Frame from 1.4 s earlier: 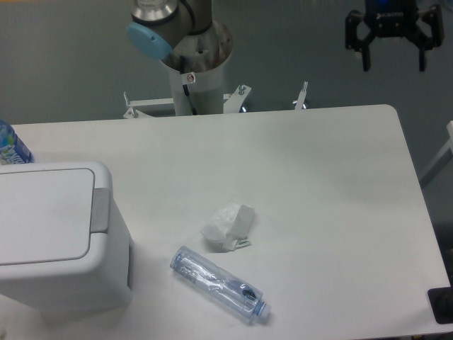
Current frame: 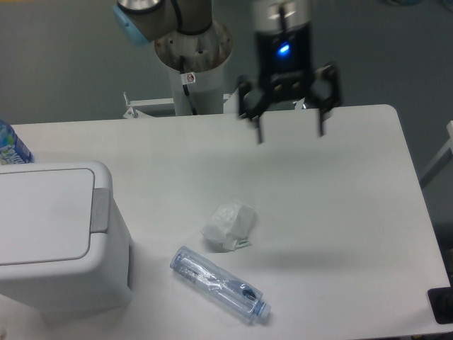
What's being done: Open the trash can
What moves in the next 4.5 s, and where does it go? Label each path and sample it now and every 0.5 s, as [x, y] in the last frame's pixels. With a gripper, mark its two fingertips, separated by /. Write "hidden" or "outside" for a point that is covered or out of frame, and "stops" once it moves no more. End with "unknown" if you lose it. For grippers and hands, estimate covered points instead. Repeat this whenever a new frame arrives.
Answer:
gripper: [319, 134]/[263, 141] [248, 182]/[191, 185] [188, 216]/[130, 219] [168, 216]/[110, 217] [162, 216]/[106, 216] [163, 216]/[107, 216] [163, 217]/[107, 217] [162, 217]/[103, 217] [259, 196]/[198, 209] [330, 158]/[275, 166]

